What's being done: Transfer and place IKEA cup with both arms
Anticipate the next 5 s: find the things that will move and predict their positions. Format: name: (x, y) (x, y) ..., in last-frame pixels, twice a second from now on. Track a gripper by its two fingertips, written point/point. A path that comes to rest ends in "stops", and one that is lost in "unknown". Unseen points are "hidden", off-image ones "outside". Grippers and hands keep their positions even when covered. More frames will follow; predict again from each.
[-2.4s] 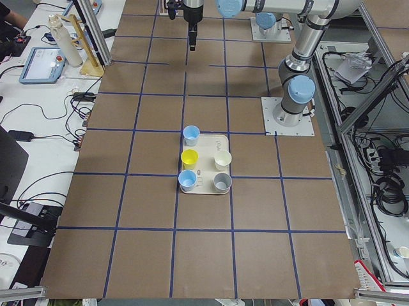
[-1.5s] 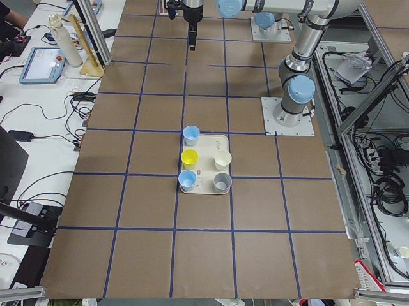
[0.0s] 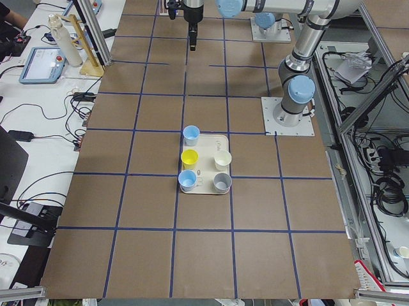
robot's left gripper: (193, 51)/(193, 37) (193, 50)/(193, 37) (193, 50)/(193, 37) (193, 50)/(193, 37) (194, 49)/(194, 35) (197, 51)/(197, 34) (201, 54)/(197, 32) (198, 40)/(193, 19) (200, 22)/(197, 1) (201, 15)/outside (199, 10)/outside

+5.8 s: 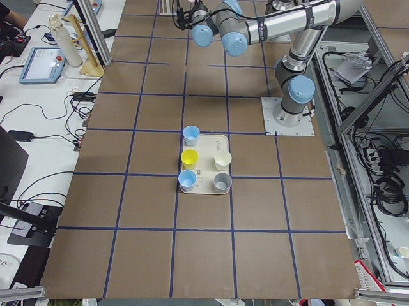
pink cup: hidden hidden hidden hidden hidden hidden (212, 105) (215, 116) (217, 126) (219, 137) (219, 138)
robot's left gripper: (198, 5)/outside (198, 2)/outside (197, 0)/outside outside (198, 10)/(198, 9) (202, 52)/(202, 51) (208, 95)/(208, 94) (213, 123)/(213, 123) (215, 141)/(215, 140) (216, 144)/(216, 143) (217, 145)/(217, 144)

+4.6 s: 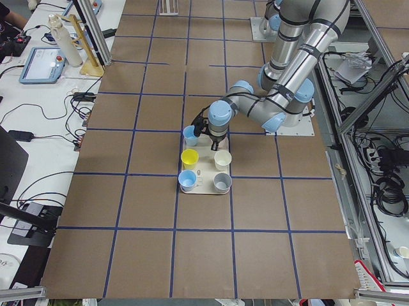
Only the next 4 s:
robot's left gripper: (216, 144)/(216, 144) (217, 145)/(217, 144) (217, 144)/(217, 144) (216, 147)/(218, 138) (207, 131)/(210, 114) (196, 82)/(196, 66) (203, 45)/(203, 32) (201, 47)/(201, 34) (198, 48)/(198, 35)

